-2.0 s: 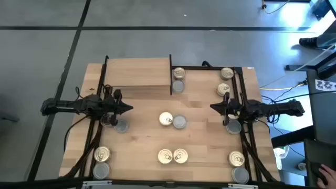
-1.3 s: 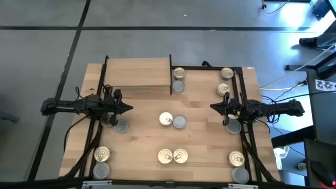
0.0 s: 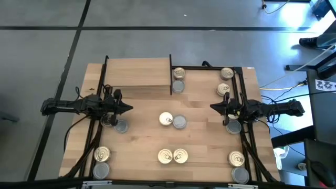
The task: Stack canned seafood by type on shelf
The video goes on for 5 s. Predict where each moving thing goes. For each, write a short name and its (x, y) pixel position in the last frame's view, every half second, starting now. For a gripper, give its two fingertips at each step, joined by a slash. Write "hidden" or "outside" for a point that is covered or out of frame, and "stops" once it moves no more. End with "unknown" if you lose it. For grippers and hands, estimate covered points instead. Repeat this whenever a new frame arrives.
gold pull-tab can: (166, 119) (166, 119) (166, 119) (166, 119) (166, 119) (166, 119) (166, 119) (165, 119) (157, 118) (153, 118) (153, 118)
robot's left gripper: (133, 108)/(133, 108) (133, 108)/(133, 108) (133, 107)/(133, 107) (132, 102)/(132, 102) (141, 102)/(141, 102) (162, 114)/(162, 114) (168, 121)/(168, 121) (164, 122)/(164, 122) (154, 120)/(154, 120) (160, 117)/(160, 117) (174, 121)/(174, 121)
robot's right gripper: (210, 106)/(210, 106) (210, 106)/(210, 106) (210, 105)/(210, 105) (210, 104)/(210, 103) (203, 105)/(204, 105) (191, 116)/(191, 115) (185, 118)/(185, 117) stops

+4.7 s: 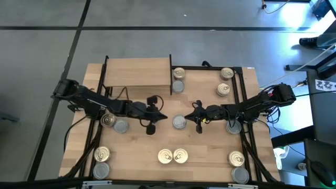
robot's left gripper: (168, 117)/(168, 118) (176, 122)/(176, 122) (176, 118)/(176, 118) (175, 120)/(175, 120) (173, 120)/(173, 120) stops
robot's right gripper: (184, 118)/(184, 117) (184, 118)/(184, 117) (184, 117)/(184, 117) (184, 117)/(184, 117) (184, 119)/(184, 118) (185, 127)/(184, 120) (185, 127)/(182, 120) (186, 125)/(183, 119) (184, 124)/(180, 120) (183, 124)/(179, 119) (181, 122)/(179, 119)

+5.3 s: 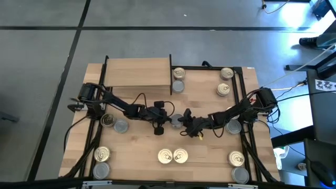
plain silver can: (176, 121) (172, 109) (167, 92) (165, 73) (164, 71) (163, 70) (162, 70) (161, 70) (162, 69) (162, 66) (163, 64)
robot's left gripper: (171, 120)/(171, 120) (164, 118)/(164, 118) (155, 109)/(155, 109) (154, 102)/(154, 102) stops
robot's right gripper: (180, 123)/(178, 120) (176, 113)/(175, 109) (169, 93)/(169, 89) (166, 76)/(168, 71) (163, 75)/(165, 71) (163, 73)/(164, 68) (162, 74)/(164, 68) (162, 78)/(164, 69) (161, 78)/(163, 69) (163, 70)/(166, 62) (163, 76)/(165, 66)

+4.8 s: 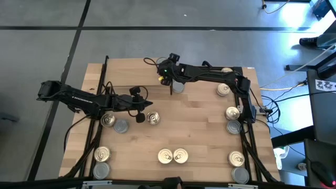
plain silver can: (178, 87) hidden (178, 87) (178, 87) (178, 87) (178, 87) (178, 87) (181, 95) (181, 112) (183, 122) (185, 124)
robot's left gripper: (153, 103)/(153, 103) (153, 104)/(153, 104) (154, 109)/(154, 109) (159, 111)/(159, 111) (161, 111)/(161, 111) (161, 111)/(161, 111) (161, 111)/(161, 111) (161, 111)/(161, 111) (161, 113)/(161, 113) (176, 121)/(176, 121) (183, 125)/(183, 125)
robot's right gripper: (163, 69)/(166, 61) (169, 96)/(170, 86) (179, 123)/(178, 112) (184, 102)/(188, 93) (180, 85)/(185, 79) (179, 86)/(184, 79) (180, 87)/(185, 81) (181, 98)/(184, 91) (180, 116)/(182, 108) (186, 125)/(186, 115) (193, 127)/(194, 118)

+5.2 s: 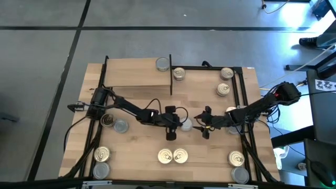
plain silver can: (185, 124) (184, 124) (183, 124) (183, 124) (183, 124) (183, 124) (182, 123) (182, 122) (181, 118) (176, 100) (168, 78)
robot's left gripper: (182, 124)/(182, 124) (179, 124)/(179, 124) (177, 124)/(177, 124) (178, 124)/(178, 124) (177, 125)/(177, 125) (177, 125)/(177, 125) (176, 124)/(176, 124) (176, 123)/(176, 123) (169, 119)/(169, 119) (158, 109)/(158, 109) (150, 95)/(150, 95)
robot's right gripper: (192, 127)/(194, 118) (192, 128)/(193, 119) (191, 132)/(189, 123) (190, 129)/(187, 121) (191, 129)/(187, 121) (190, 127)/(186, 121) (186, 126)/(183, 121) (184, 123)/(182, 121) (183, 122)/(182, 118) (177, 102)/(177, 97) (171, 75)/(172, 71)

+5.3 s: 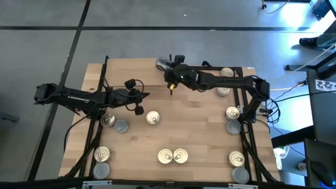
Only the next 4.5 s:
robot's left gripper: (149, 94)/(149, 94) (150, 94)/(150, 94) (150, 94)/(150, 94) (150, 94)/(150, 94) (150, 94)/(150, 94) (149, 94)/(149, 94) (149, 94)/(149, 94) (149, 94)/(149, 94) (150, 97)/(150, 97) (151, 99)/(152, 105)
robot's right gripper: (165, 68)/(167, 63) (164, 62)/(166, 57) (164, 62)/(165, 58) (164, 64)/(166, 56) (162, 66)/(165, 59) (162, 67)/(166, 58) (162, 68)/(166, 59) (161, 67)/(165, 58) (172, 97)/(172, 86) (179, 126)/(177, 116)

